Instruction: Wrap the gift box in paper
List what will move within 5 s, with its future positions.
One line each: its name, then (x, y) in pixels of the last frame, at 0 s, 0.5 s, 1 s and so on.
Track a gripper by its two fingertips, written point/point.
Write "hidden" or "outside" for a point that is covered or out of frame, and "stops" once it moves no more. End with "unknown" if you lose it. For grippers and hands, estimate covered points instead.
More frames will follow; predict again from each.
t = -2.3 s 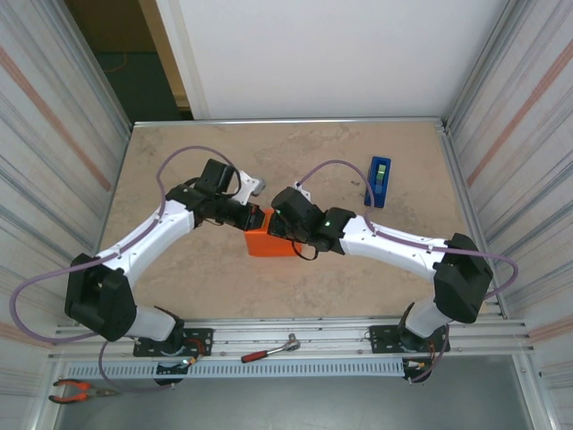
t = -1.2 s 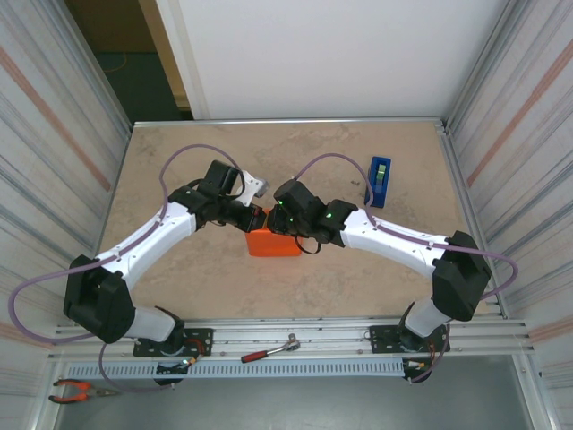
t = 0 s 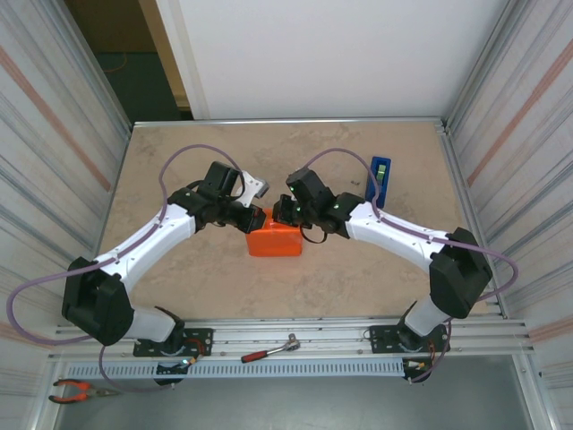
robot's right gripper: (275, 213)/(275, 213) (275, 216)/(275, 216) (270, 220)/(270, 220) (271, 229)/(271, 229) (271, 235)/(271, 235) (272, 238)/(272, 238) (274, 245)/(274, 245) (272, 240)/(272, 240) (286, 246)/(286, 246) (271, 232)/(271, 232) (269, 231)/(269, 231)

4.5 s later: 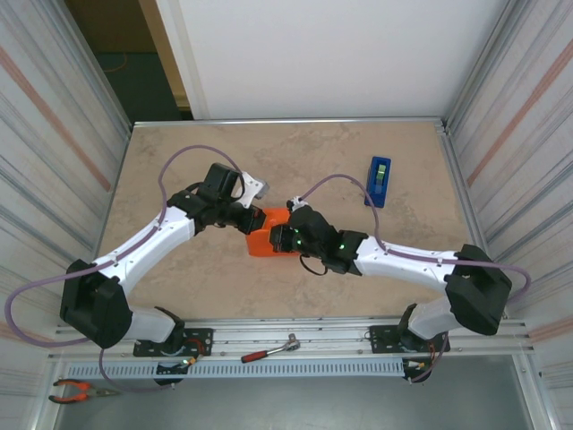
orange wrapped gift box: (273, 232) (273, 232) (273, 231) (273, 231) (273, 231) (273, 231) (273, 231) (274, 221) (275, 203) (276, 190) (276, 189)
robot's left gripper: (265, 221)/(265, 221) (264, 220)/(264, 220) (261, 206)/(272, 212) (216, 190)/(243, 192) (199, 205)/(230, 204) (203, 207)/(232, 206) (212, 245)/(238, 241) (228, 257)/(255, 255) (228, 224)/(255, 220) (226, 189)/(253, 185) (178, 172)/(211, 172)
robot's right gripper: (271, 232)/(271, 232) (269, 231)/(269, 231) (287, 206)/(287, 206) (266, 198)/(266, 198) (264, 203)/(264, 203) (270, 189)/(274, 190) (303, 233)/(325, 234) (297, 253)/(321, 252) (295, 213)/(317, 217) (307, 189)/(329, 197) (370, 170)/(399, 183)

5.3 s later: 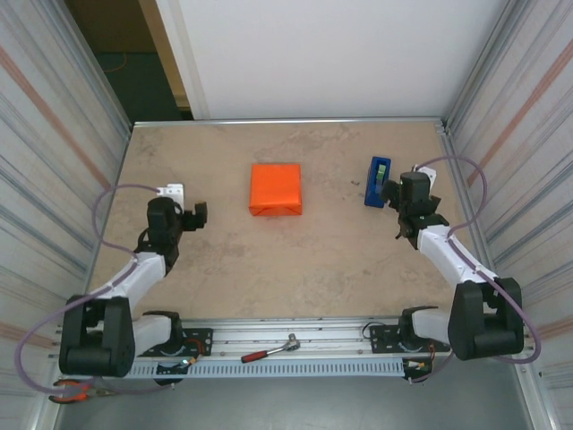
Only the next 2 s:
robot's left gripper: (166, 203)/(198, 203) (176, 199)/(207, 202) stops
robot's right gripper: (392, 186)/(424, 197) (394, 203)/(425, 210) (407, 200)/(437, 210) (382, 205)/(412, 208) (384, 197)/(413, 201)

